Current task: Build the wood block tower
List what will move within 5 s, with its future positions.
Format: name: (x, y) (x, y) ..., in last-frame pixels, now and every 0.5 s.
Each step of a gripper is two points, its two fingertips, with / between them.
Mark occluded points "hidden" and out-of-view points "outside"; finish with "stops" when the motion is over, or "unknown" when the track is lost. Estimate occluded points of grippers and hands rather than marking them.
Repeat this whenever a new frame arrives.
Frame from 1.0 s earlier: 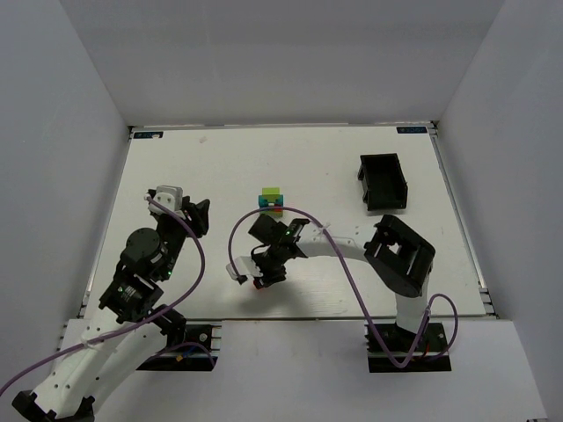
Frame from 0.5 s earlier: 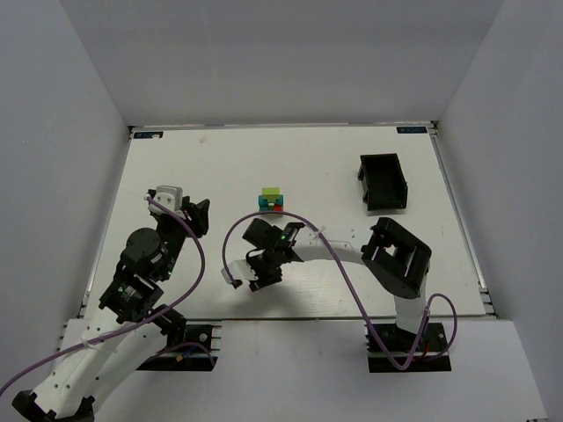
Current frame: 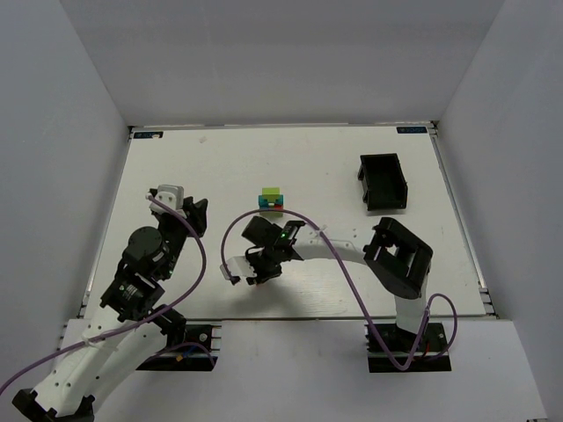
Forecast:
small red wood block: (259, 280) hidden hidden (270, 184) (270, 187) (270, 188) (270, 188) (270, 188) (270, 188) (270, 188) hidden
robot's right gripper: (261, 279)/(258, 274) (270, 220)/(269, 212) (269, 189)/(269, 181) (272, 185)/(272, 178) (272, 191)/(272, 184) (272, 190)/(272, 183) (272, 190)/(272, 184) (272, 192)/(272, 185) (272, 192)/(272, 185) (272, 194)/(272, 183) (272, 201)/(272, 175)

